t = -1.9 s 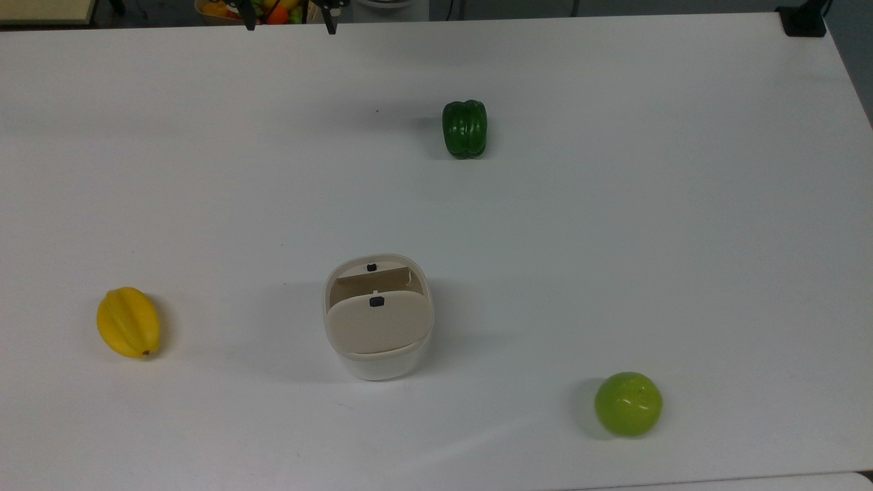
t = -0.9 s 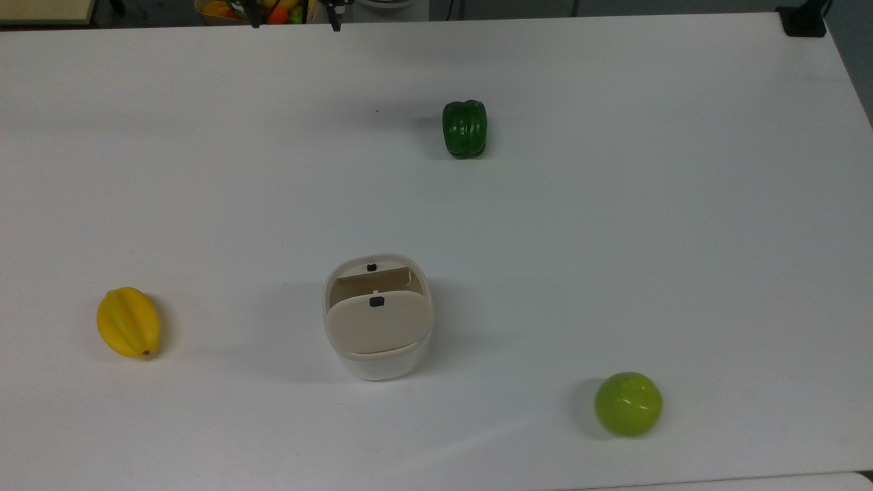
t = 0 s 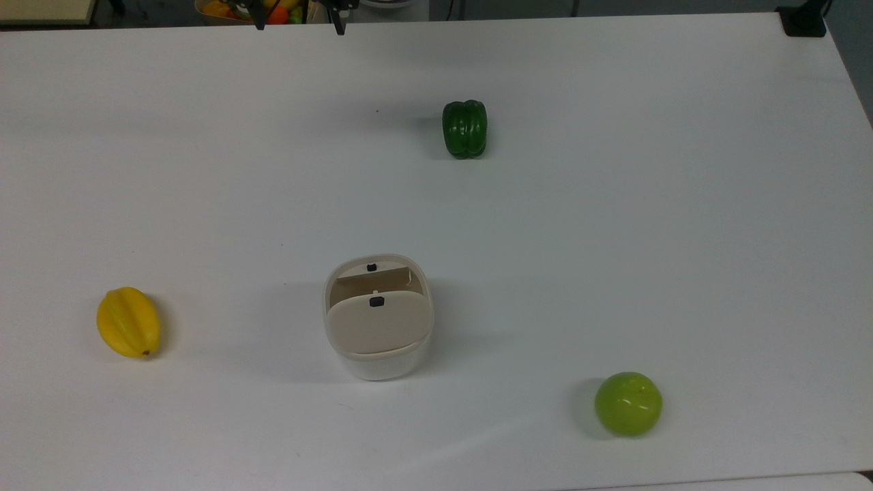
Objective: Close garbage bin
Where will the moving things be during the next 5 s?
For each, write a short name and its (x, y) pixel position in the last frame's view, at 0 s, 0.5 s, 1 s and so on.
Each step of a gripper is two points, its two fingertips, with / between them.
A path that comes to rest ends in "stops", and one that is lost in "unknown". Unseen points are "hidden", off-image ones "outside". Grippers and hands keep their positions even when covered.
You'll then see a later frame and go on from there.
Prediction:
gripper: (267, 27)/(339, 31) (267, 41)/(336, 47) (287, 73)/(309, 75) (278, 107)/(279, 107) (272, 159)/(272, 159) (294, 235)/(295, 235) (321, 260)/(322, 260) (353, 284)/(354, 284) (376, 295)/(377, 295) (381, 309)/(381, 309) (379, 311)/(380, 311)

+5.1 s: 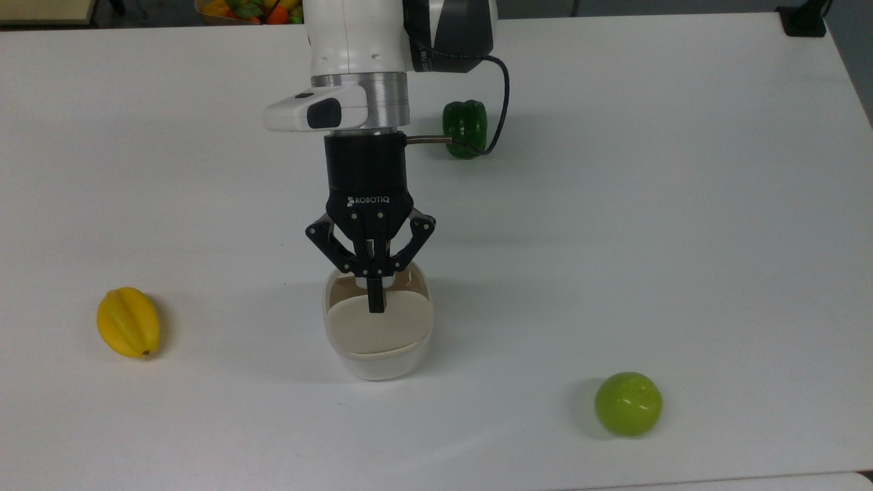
gripper: (378, 311)/(379, 311) (376, 311)/(377, 311) (382, 309)/(383, 309) (389, 299)/(389, 299) (385, 287)/(386, 287) (378, 286)/(379, 286) (376, 285)/(376, 285) (376, 284)/(376, 284) (375, 260)/(375, 260) (375, 141)/(392, 142) (319, 70)/(377, 83)

